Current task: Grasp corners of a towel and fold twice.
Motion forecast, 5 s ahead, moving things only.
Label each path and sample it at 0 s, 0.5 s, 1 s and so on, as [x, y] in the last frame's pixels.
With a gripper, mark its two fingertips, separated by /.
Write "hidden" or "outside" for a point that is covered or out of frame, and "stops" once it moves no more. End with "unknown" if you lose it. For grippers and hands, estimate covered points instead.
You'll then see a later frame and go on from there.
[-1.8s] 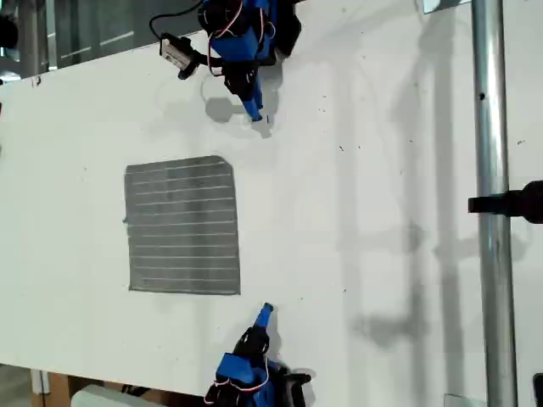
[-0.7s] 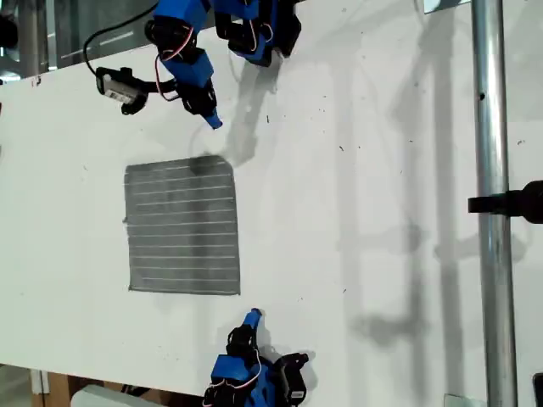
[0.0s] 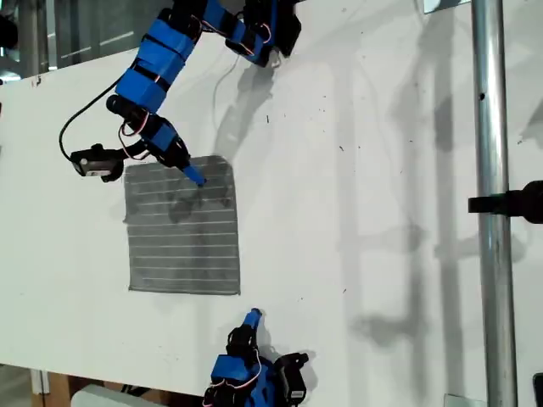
gray striped towel: [182, 226] [182, 226] [182, 226] [181, 227] [180, 227] [180, 228] [181, 228] [181, 228] [179, 228] [194, 230] [207, 232]
robot's left gripper: [257, 308]/[257, 308] [257, 308]/[257, 308] [257, 308]/[257, 308] [257, 308]/[257, 308] [244, 308]/[244, 308] [223, 288]/[218, 295] [214, 277]/[203, 294] [221, 282]/[213, 300] [227, 282]/[226, 284] [238, 283]/[238, 283] [250, 296]/[250, 297]
robot's right gripper: [188, 161]/[178, 140] [197, 161]/[184, 141] [211, 163]/[199, 148] [212, 169]/[212, 169] [214, 173]/[214, 173] [217, 176]/[216, 176] [217, 177]/[217, 177] [213, 177]/[213, 177] [210, 177]/[210, 177] [228, 175]/[227, 175] [245, 171]/[245, 170]

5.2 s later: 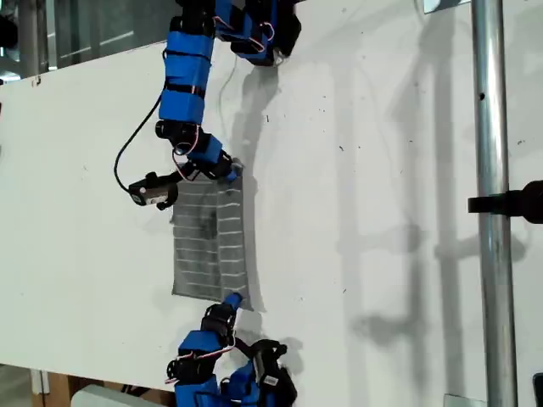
gray striped towel: [210, 233] [195, 231] [180, 228] [183, 225] [188, 222] [193, 218] [193, 218] [193, 221] [195, 214] [207, 163] [204, 181]
robot's left gripper: [239, 297]/[239, 298] [203, 286]/[203, 287] [168, 282]/[168, 282] [193, 285]/[193, 285] [192, 294]/[191, 314] [198, 302]/[198, 320] [235, 305]/[235, 305] [253, 301]/[253, 301] stops
robot's right gripper: [232, 169]/[232, 169] [199, 173]/[199, 172] [158, 169]/[158, 169] [195, 173]/[195, 172] [195, 158]/[186, 138] [192, 130]/[186, 101] [194, 114]/[201, 83] [197, 157]/[204, 130] [191, 156]/[192, 151] [206, 104]/[207, 103] [185, 169]/[185, 169]

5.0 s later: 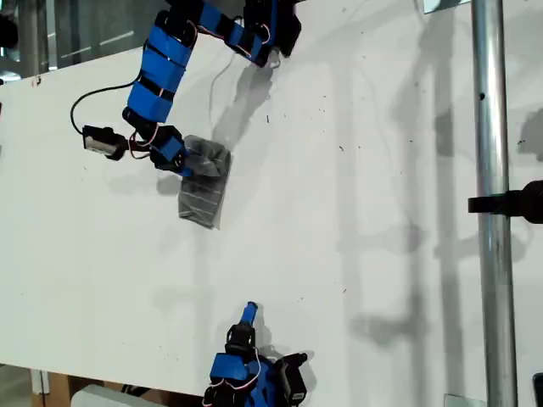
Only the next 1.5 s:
robot's left gripper: [253, 302]/[253, 302] [254, 302]/[254, 302] [258, 307]/[258, 307] [269, 309]/[268, 312]
robot's right gripper: [185, 169]/[185, 169] [156, 203]/[162, 185] [184, 140]/[185, 139] [233, 107]/[234, 107]

